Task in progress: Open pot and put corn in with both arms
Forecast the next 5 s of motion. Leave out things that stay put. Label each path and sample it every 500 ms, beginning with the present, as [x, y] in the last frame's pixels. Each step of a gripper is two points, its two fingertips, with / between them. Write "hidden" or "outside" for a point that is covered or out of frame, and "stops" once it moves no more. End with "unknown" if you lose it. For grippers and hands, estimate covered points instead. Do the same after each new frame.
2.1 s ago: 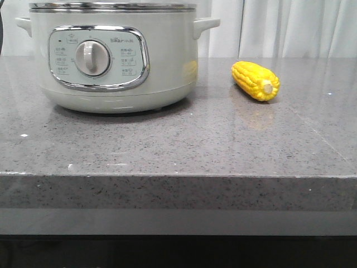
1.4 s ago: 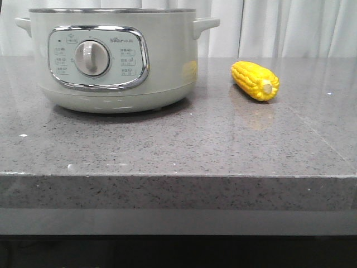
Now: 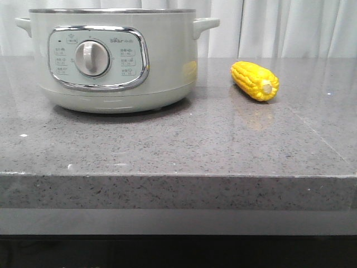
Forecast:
yellow corn cob: [255, 81] [255, 81] [255, 81] [255, 81] [256, 82] [256, 82] [259, 72] hidden hidden hidden hidden
robot's right gripper: outside outside [269, 30]/[311, 30] [247, 70]/[283, 71] [247, 70]/[270, 71] [248, 72]/[270, 73] [250, 70]/[270, 70] outside outside outside [126, 15]/[146, 18]

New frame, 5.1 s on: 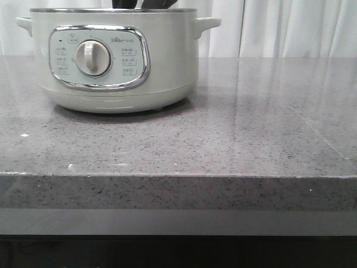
robot's right gripper: [126, 17]/[147, 19] [122, 14]/[151, 18] outside/[153, 2] outside outside outside outside stops

